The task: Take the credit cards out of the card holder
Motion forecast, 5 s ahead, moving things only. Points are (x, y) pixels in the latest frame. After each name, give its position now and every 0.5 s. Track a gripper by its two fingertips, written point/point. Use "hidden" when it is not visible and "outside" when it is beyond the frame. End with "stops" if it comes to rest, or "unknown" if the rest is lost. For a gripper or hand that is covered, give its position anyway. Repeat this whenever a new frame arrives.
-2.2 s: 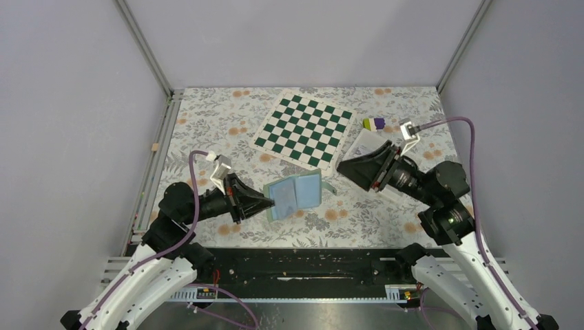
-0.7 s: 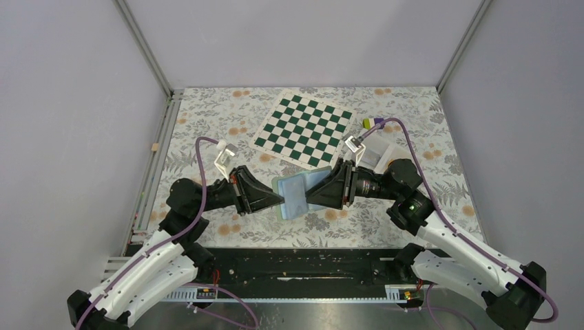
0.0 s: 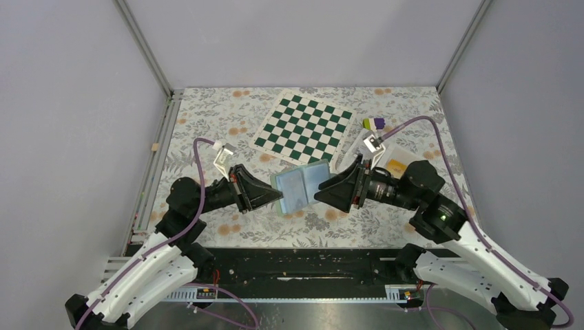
blue-green card holder: (301, 187) (297, 177) (293, 172) (293, 173) (292, 173) (294, 176) (295, 179) (297, 182) (299, 184) stops
robot's left gripper: (283, 192)/(283, 192) (281, 183)/(281, 183) (279, 179)/(279, 179) (279, 179)/(279, 180) (279, 180)/(279, 180) (279, 182)/(279, 182) (280, 185)/(280, 186) (281, 188)/(282, 189) (282, 191)/(282, 192) stops
robot's right gripper: (313, 194)/(318, 185) (293, 199)/(305, 188) (285, 185)/(307, 170) (288, 182)/(306, 172) (282, 184)/(303, 171) (283, 182)/(300, 172) (289, 183)/(304, 175) (293, 183)/(303, 177) (309, 178)/(325, 170) (327, 188)/(340, 175) (301, 203)/(311, 186)

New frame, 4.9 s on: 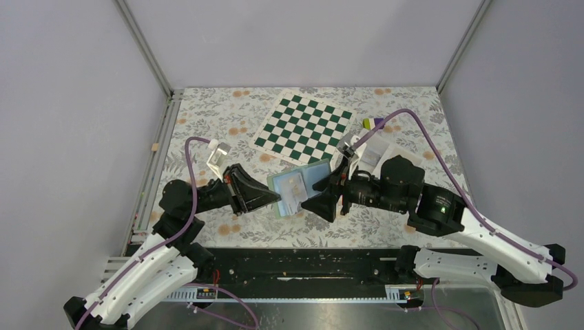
silver credit card: (293, 192) (292, 193) (292, 194) (291, 194) (292, 195) (293, 196) (294, 194) (296, 192) (295, 194) (295, 195) (307, 198)
robot's right gripper: (302, 203)/(312, 186) (297, 207)/(302, 192) (301, 205)/(304, 192) (300, 197)/(299, 191) (305, 194)/(302, 190) (305, 196)/(304, 193) (309, 199)/(311, 190) (303, 200)/(301, 192) (307, 202)/(303, 196) (308, 199)/(305, 198) (317, 201)/(317, 201)

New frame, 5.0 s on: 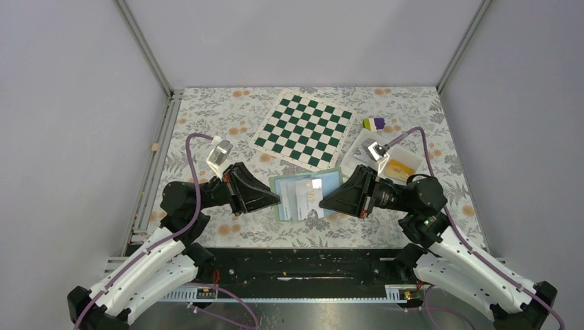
blue-green card holder: (306, 194) (304, 196) (294, 184) (262, 170) (257, 173) (257, 174) (258, 176) stops
silver credit card: (308, 199) (322, 198) (352, 174) (347, 161) (349, 162) hidden hidden hidden hidden (375, 157) hidden
white two-compartment tray: (381, 160) (381, 160) (381, 160) (381, 160) (381, 160) (381, 160) (380, 161) (380, 161) (382, 163) (390, 168) (386, 166)
robot's left gripper: (283, 196)/(283, 196) (281, 198)/(280, 199) (277, 191)/(277, 191) (247, 183)/(247, 184) (242, 187)/(243, 188) stops
robot's right gripper: (318, 201)/(318, 201) (332, 200)/(332, 200) (359, 180)/(359, 180) (351, 158)/(351, 158) (358, 150)/(358, 150) (362, 151)/(362, 151) (367, 153)/(367, 153) (362, 146)/(362, 146) (365, 156)/(365, 156) (374, 165)/(374, 165) (370, 155)/(370, 155)

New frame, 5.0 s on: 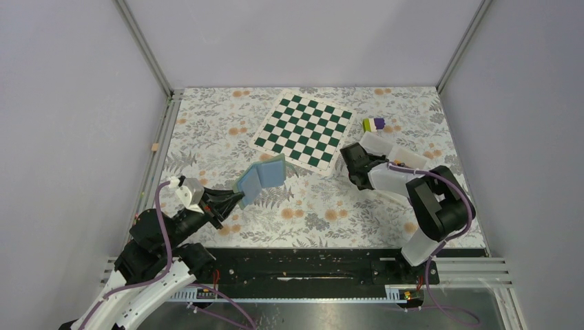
blue-green card holder: (261, 179) (261, 179) (266, 183) (274, 190) (282, 194) (289, 183) stops
robot's left gripper: (243, 191)/(244, 191) (243, 191)/(244, 191) (243, 191)/(244, 191) (256, 196)/(257, 197) (266, 200)/(266, 200) (273, 191)/(273, 191) stops
robot's right gripper: (370, 155)/(370, 155) (369, 151)/(368, 156) (372, 142)/(371, 148) (346, 115)/(347, 121) (299, 186)/(301, 180) (296, 197)/(308, 187) (279, 197)/(296, 185) (277, 196)/(295, 184) (288, 190)/(298, 183) (310, 181)/(321, 175) (307, 196)/(316, 185)

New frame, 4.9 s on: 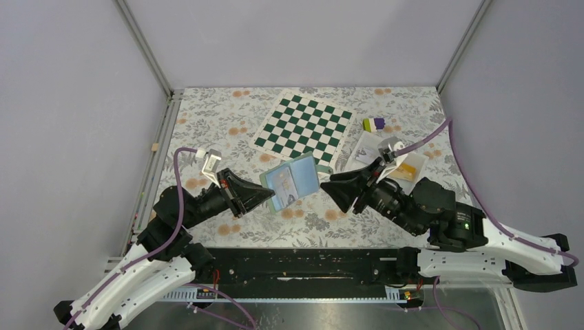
blue-green card holder: (290, 182) (294, 190) (295, 190) (296, 191) (295, 191) (293, 191) (297, 192) (296, 191) (292, 189) (280, 183) (263, 179)
silver credit card: (284, 187) (288, 194) (288, 195) (287, 196) (286, 196) (287, 198) (292, 199) (303, 193) (317, 187) (336, 167) (353, 166)
robot's left gripper: (274, 190)/(274, 190) (277, 197)/(277, 198) (278, 199)/(278, 200) (279, 198)/(279, 199) (278, 198)/(278, 199) (276, 199)/(276, 199) (279, 199)/(278, 199) (278, 198)/(278, 198) (274, 196)/(274, 197) (264, 193)/(265, 194) (250, 188)/(251, 188)
robot's right gripper: (319, 184)/(328, 176) (300, 200)/(306, 189) (302, 206)/(306, 194) (296, 206)/(298, 194) (299, 200)/(296, 193) (301, 199)/(298, 196) (302, 198)/(301, 197) (314, 189)/(314, 189) (327, 184)/(327, 184) (344, 166)/(344, 166) (359, 161)/(359, 161)

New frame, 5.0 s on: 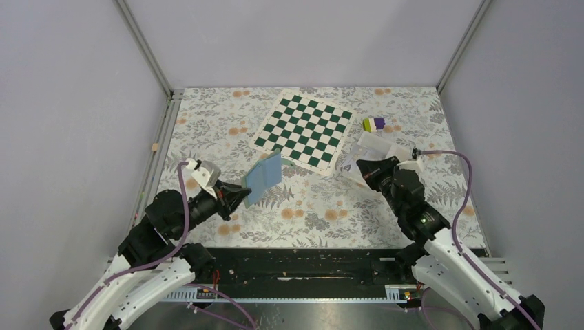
silver credit card: (353, 166) (361, 160) hidden hidden hidden hidden hidden hidden hidden hidden (370, 161)
robot's right gripper: (360, 161)/(360, 161) (368, 163)/(368, 163) (373, 155)/(373, 155) (375, 163)/(375, 163) (371, 158)/(371, 158) (369, 153)/(369, 153) (370, 154)/(370, 154) (378, 159)/(378, 159) (374, 157)/(374, 158) (377, 155)/(377, 163) (378, 124)/(378, 125)

